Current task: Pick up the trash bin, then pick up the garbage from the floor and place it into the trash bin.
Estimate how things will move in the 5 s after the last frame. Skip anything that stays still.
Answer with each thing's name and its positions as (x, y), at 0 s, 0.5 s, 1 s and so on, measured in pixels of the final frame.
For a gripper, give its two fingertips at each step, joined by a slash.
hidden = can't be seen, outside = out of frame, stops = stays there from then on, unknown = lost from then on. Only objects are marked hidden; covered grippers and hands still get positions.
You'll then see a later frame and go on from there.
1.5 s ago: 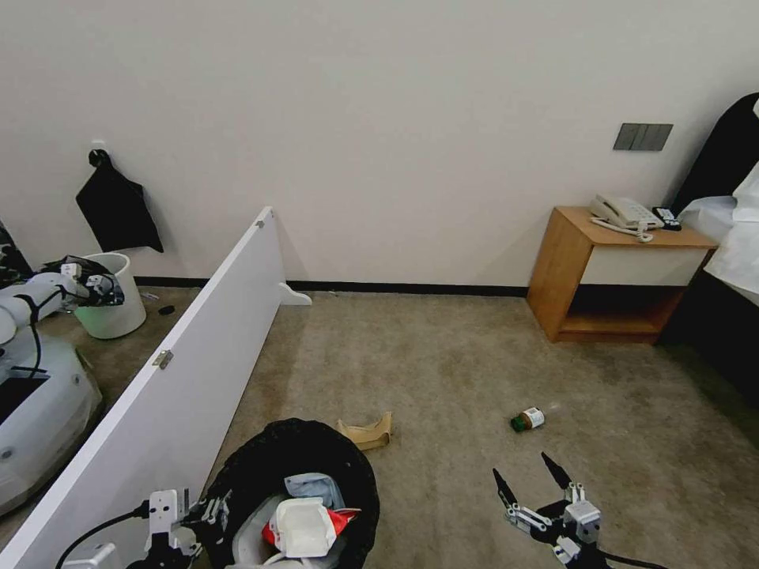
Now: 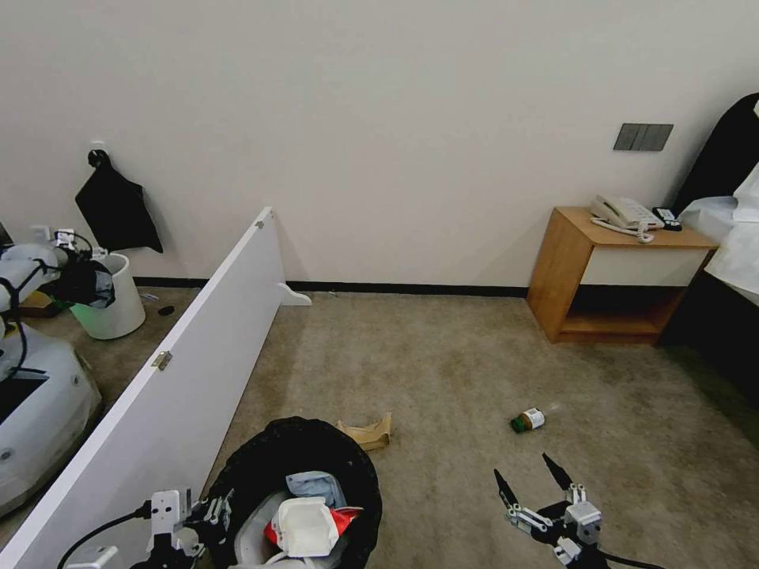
brown paper bag: (364, 434) (364, 439) (363, 444) (363, 450) (363, 458) (364, 467) (364, 478) (365, 485) (369, 487) (378, 488) (387, 490)
clear plastic bottle with green cap: (536, 416) (538, 421) (540, 425) (542, 431) (545, 438) (550, 447) (555, 457) (558, 464) (564, 468) (576, 475) (587, 481)

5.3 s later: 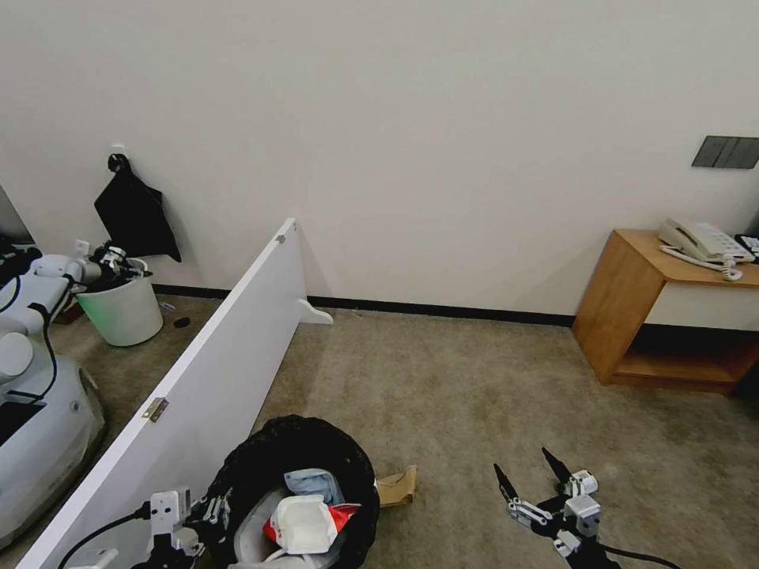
brown paper bag: (387, 490) (388, 490) (408, 492) (440, 497) stops
clear plastic bottle with green cap: (587, 481) (590, 482) (618, 501) (669, 537) stops
robot's left gripper: (231, 481)/(234, 480) (233, 481)/(235, 480) (233, 481)/(235, 481) (231, 480)/(234, 480) (229, 479)/(232, 479) (223, 480)/(226, 479) (216, 478)/(219, 477) (217, 480)/(220, 480) stops
robot's right gripper: (545, 455)/(497, 470) (545, 454)/(498, 469) (545, 454)/(498, 469) (545, 454)/(498, 469) (545, 452)/(497, 467) (539, 441)/(493, 447) (536, 463)/(493, 464) (526, 492)/(485, 488) (497, 486)/(458, 480) (494, 492)/(455, 486) (487, 498)/(455, 492)

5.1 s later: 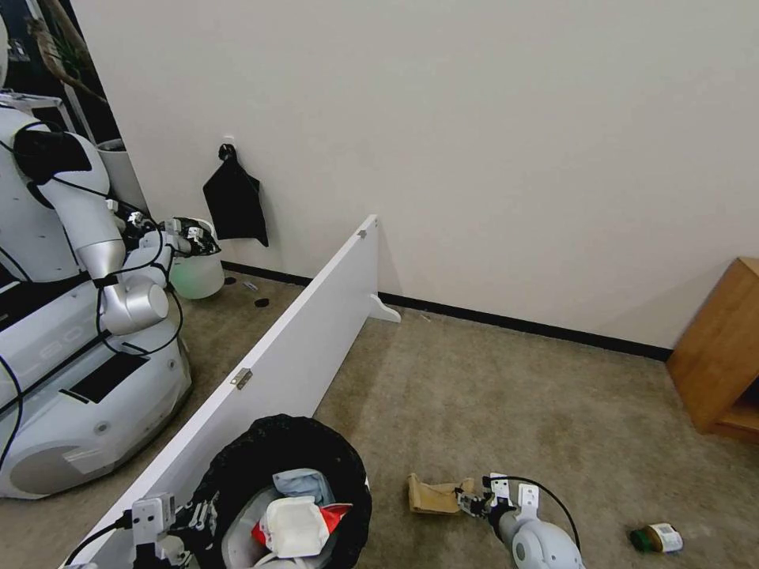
trash bin with black liner: (281, 501) (282, 502) (282, 503) (304, 503) (331, 505) (343, 501) (352, 495) (356, 493) (358, 493) stops
brown paper bag: (440, 497) (445, 498) (451, 500) (499, 460) (544, 392) (475, 352) (411, 390) (386, 414) (371, 430) (355, 445) (355, 450)
robot's left gripper: (218, 484)/(220, 484) (218, 484)/(220, 484) (219, 483)/(221, 483) (241, 478)/(243, 478) (272, 474)/(275, 474) (290, 466)/(292, 467) (301, 452)/(303, 452) (301, 447)/(304, 448) (303, 449)/(305, 449) stops
robot's right gripper: (485, 498)/(457, 493) (478, 499)/(468, 497) (478, 495)/(478, 495) (524, 459)/(524, 459) (577, 385)/(576, 385) (513, 308)/(513, 308) (440, 346)/(440, 346) (403, 386)/(403, 387) (381, 398)/(381, 398) (372, 406)/(372, 406) (385, 402)/(375, 419)

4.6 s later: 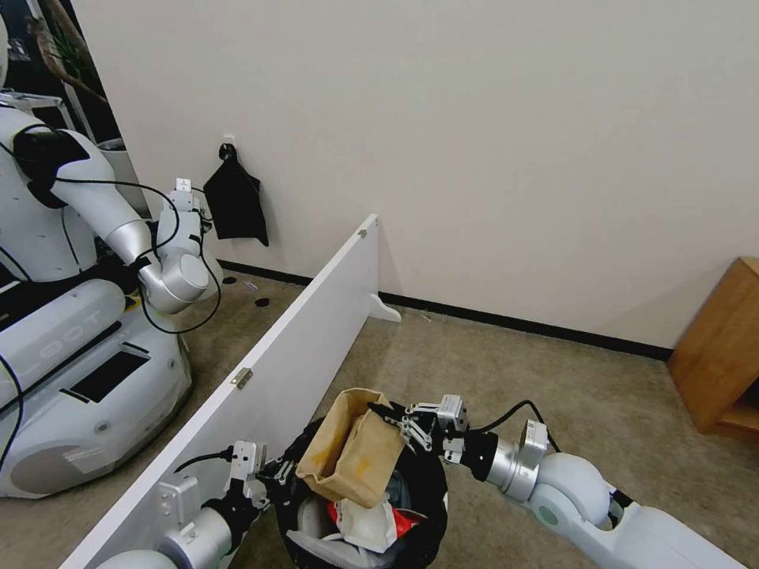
trash bin with black liner: (362, 493) (362, 493) (363, 493) (361, 493) (349, 492) (342, 495) stops
brown paper bag: (352, 448) (355, 450) (358, 452) (358, 453) (345, 451) (337, 457) stops
clear plastic bottle with green cap: hidden hidden hidden hidden hidden (669, 537) (669, 537) (664, 534) (631, 513) (566, 471) (485, 436)
robot's left gripper: (307, 450)/(309, 451) (307, 452)/(309, 452) (307, 453)/(309, 453) (306, 452)/(308, 453) (290, 457)/(292, 457) (280, 465)/(282, 465) stops
robot's right gripper: (374, 407)/(374, 407) (389, 400)/(375, 423) (400, 393)/(373, 439) (400, 389)/(373, 436) (536, 352)/(494, 365) (649, 416)/(587, 418) (674, 449)/(606, 447) (685, 478)/(617, 473) (682, 478)/(615, 473) (681, 479)/(614, 474) (676, 487)/(610, 482)

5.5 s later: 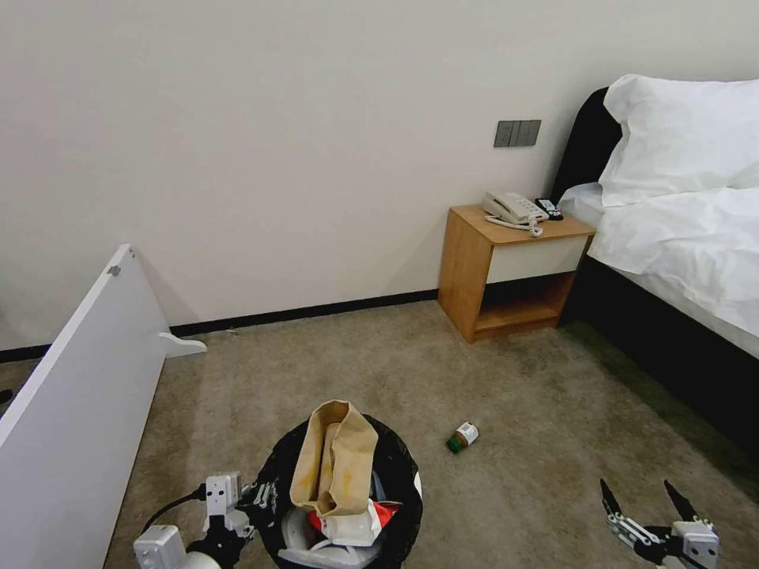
trash bin with black liner: (339, 495) (342, 497) (336, 494) (335, 493) (334, 494) (335, 494) (333, 496) (327, 499) (319, 498) (315, 495) (308, 493)
brown paper bag: (334, 459) (337, 460) (331, 459) (329, 458) (329, 458) (330, 459) (328, 461) (323, 466) (315, 466) (312, 464) (305, 460)
clear plastic bottle with green cap: (470, 430) (470, 430) (473, 446) (481, 475) (490, 507) (499, 538) (502, 550) stops
robot's left gripper: (280, 468)/(282, 468) (281, 469)/(283, 468) (276, 467)/(278, 467) (273, 467)/(276, 467) (275, 466)/(277, 466) (275, 468)/(277, 467) (273, 469)/(275, 469) (266, 474)/(269, 474) (259, 473)/(261, 473) (255, 472)/(258, 472) (248, 471)/(250, 470)
robot's right gripper: (667, 489)/(603, 486) (662, 487)/(599, 485) (658, 485)/(596, 484) (654, 482)/(593, 483) (655, 482)/(594, 482) (655, 481)/(594, 481) (648, 484)/(588, 483) (602, 516)/(548, 511) (587, 553)/(535, 544) (548, 550)/(503, 536) (531, 565)/(488, 549)

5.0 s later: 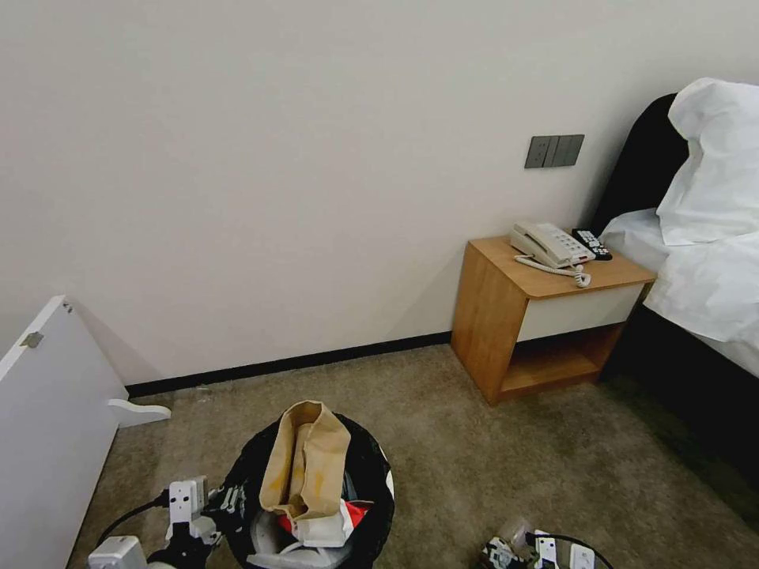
trash bin with black liner: (308, 493) (310, 495) (313, 496) (316, 497) (337, 497) (349, 489) (351, 485) (347, 486) stops
brown paper bag: (305, 460) (307, 463) (310, 464) (314, 465) (333, 465) (345, 455) (347, 451) (342, 453) stops
clear plastic bottle with green cap: (502, 550) (502, 550) (509, 546) (519, 538) (542, 443) (517, 351) (457, 336) (385, 366) (346, 392) (334, 416) (346, 435)
robot's left gripper: (248, 471)/(250, 470) (249, 473)/(252, 473) (251, 474)/(253, 474) (255, 472)/(258, 472) (276, 468)/(279, 468) (294, 456)/(297, 456) (296, 448)/(298, 448) (287, 450)/(289, 450) stops
robot's right gripper: (531, 565)/(488, 549) (529, 557)/(486, 539) (516, 548)/(494, 538) (523, 541)/(514, 537) (558, 455)/(550, 453) (524, 335)/(518, 339) (452, 325)/(451, 334) (375, 354)/(374, 364) (342, 386)/(341, 397) (339, 408)/(338, 420) (353, 429)/(352, 440)

